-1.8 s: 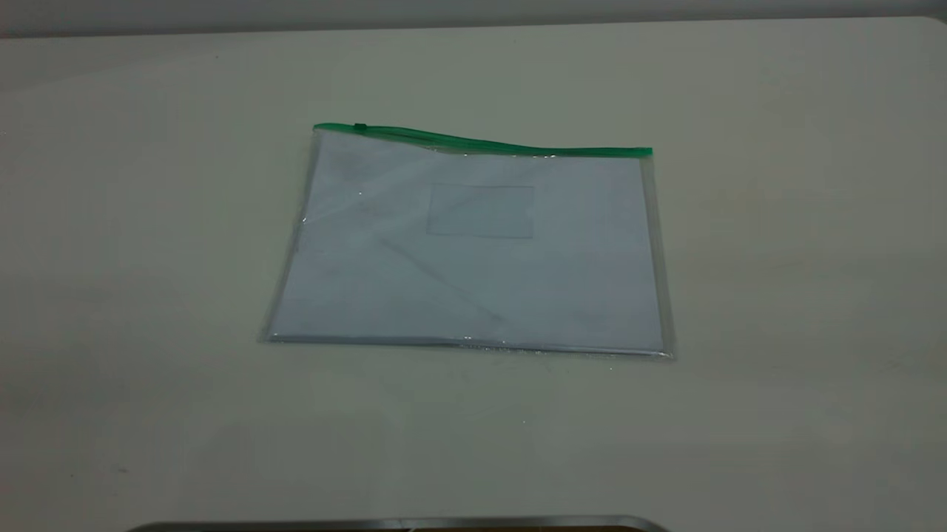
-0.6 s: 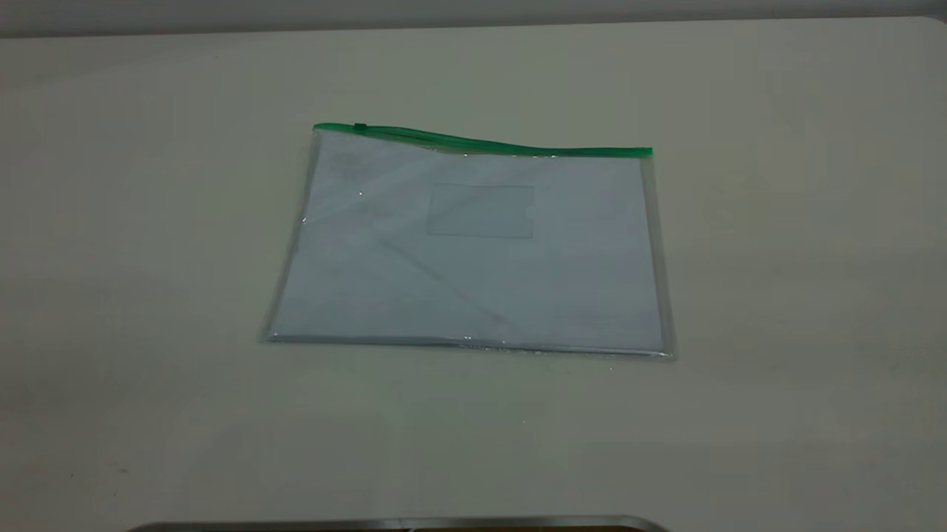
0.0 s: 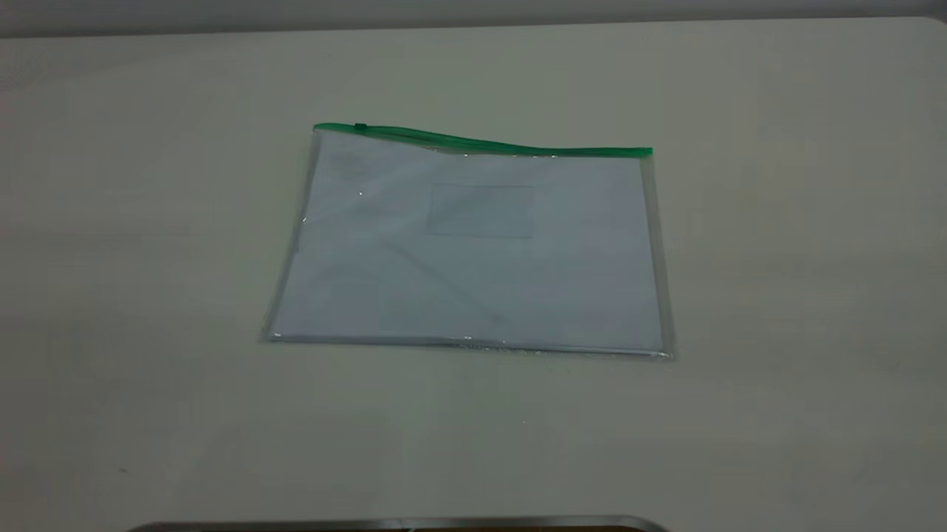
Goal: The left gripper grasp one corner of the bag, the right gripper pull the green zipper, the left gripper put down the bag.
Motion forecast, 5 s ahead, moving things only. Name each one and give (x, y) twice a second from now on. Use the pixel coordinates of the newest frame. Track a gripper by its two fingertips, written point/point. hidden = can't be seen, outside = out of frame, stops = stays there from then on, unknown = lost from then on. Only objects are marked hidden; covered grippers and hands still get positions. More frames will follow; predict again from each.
clear document bag with green zipper: (475, 244) (475, 244) (475, 244) (475, 244) (475, 244) (475, 244) (475, 243) (477, 240) (488, 248) (508, 272) (531, 303)
robot's left gripper: outside outside (73, 20)/(133, 0) (217, 97)/(258, 80) (266, 172)/(299, 159) (293, 160)/(323, 147) (323, 165)/(354, 156) (350, 161)/(358, 159) (370, 118)/(370, 120) (430, 88)/(429, 91) (510, 130)/(508, 134)
robot's right gripper: outside outside outside outside outside outside outside outside outside outside (695, 71)/(735, 53)

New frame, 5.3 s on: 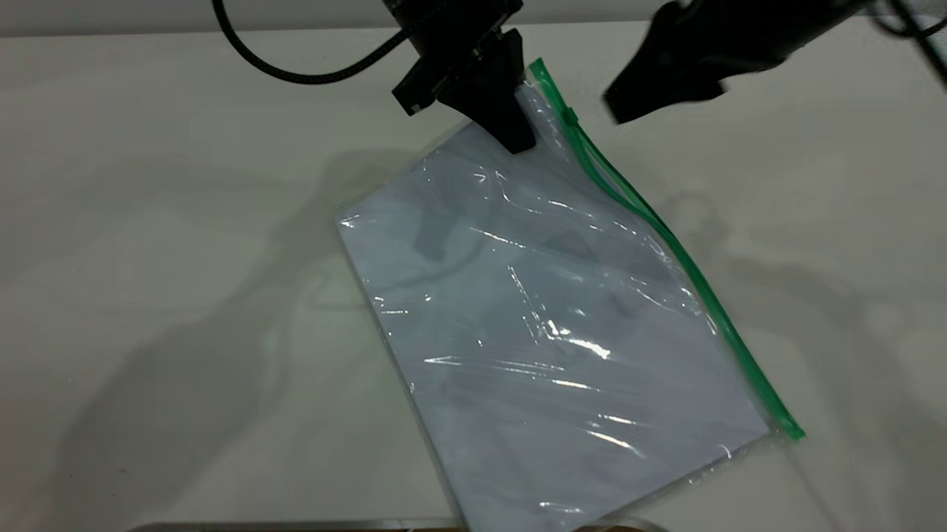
clear document bag with green zipper: (545, 327) (547, 328) (579, 315) (581, 314) (586, 311) (581, 305) (573, 291) (568, 281) (562, 271) (556, 260) (557, 242)
robot's left gripper: (536, 144)/(533, 148) (540, 142)/(538, 146) (567, 126)/(564, 130) (569, 124)/(567, 128) (573, 121)/(571, 125) (569, 117)/(567, 121) (564, 107)/(562, 110) (567, 88)/(566, 91) (568, 84)/(567, 87) (560, 84)/(559, 87) (537, 68)/(536, 72)
robot's right gripper: (607, 106)/(643, 88) (561, 98)/(596, 85) (560, 97)/(594, 86) (575, 95)/(586, 91) (589, 93)/(592, 92) (603, 108)/(606, 107) (616, 109)/(618, 107) (629, 124)/(631, 122) (648, 135)/(651, 133) (660, 167)/(663, 165) (680, 173)/(683, 170)

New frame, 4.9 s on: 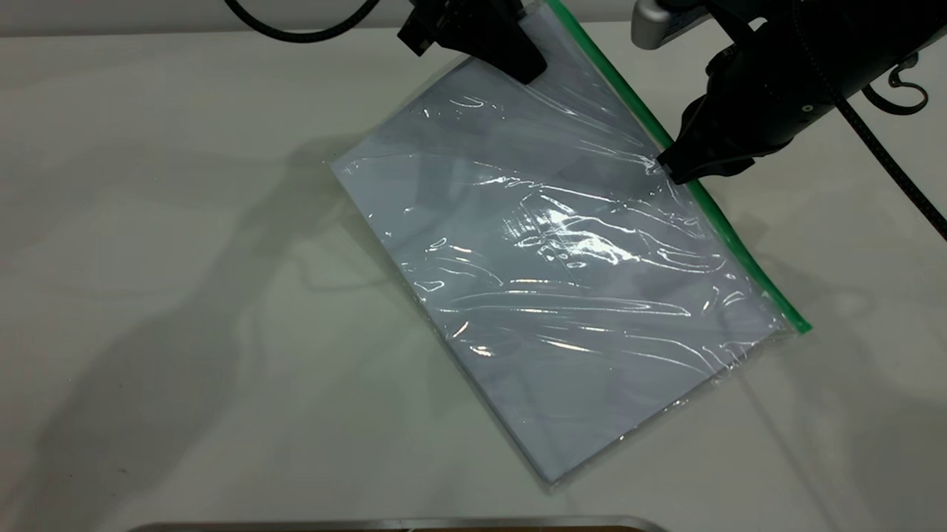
clear document bag with green zipper: (558, 242) (552, 238) (544, 232) (536, 225) (529, 218) (521, 211) (547, 245) (559, 260) stops
robot's left gripper: (541, 70)/(540, 74) (508, 70)/(507, 73) (479, 69)/(478, 72) (454, 67)/(453, 70) (418, 63)/(417, 66) (411, 64)/(410, 67) (394, 72)/(391, 85) outside outside outside outside
robot's right gripper: (679, 173)/(682, 171) (682, 175)/(685, 172) (690, 177)/(693, 175) (695, 174)/(698, 172) (707, 167)/(711, 164) (752, 182)/(756, 180) (785, 184)/(814, 170) (759, 137)/(816, 114) outside outside outside

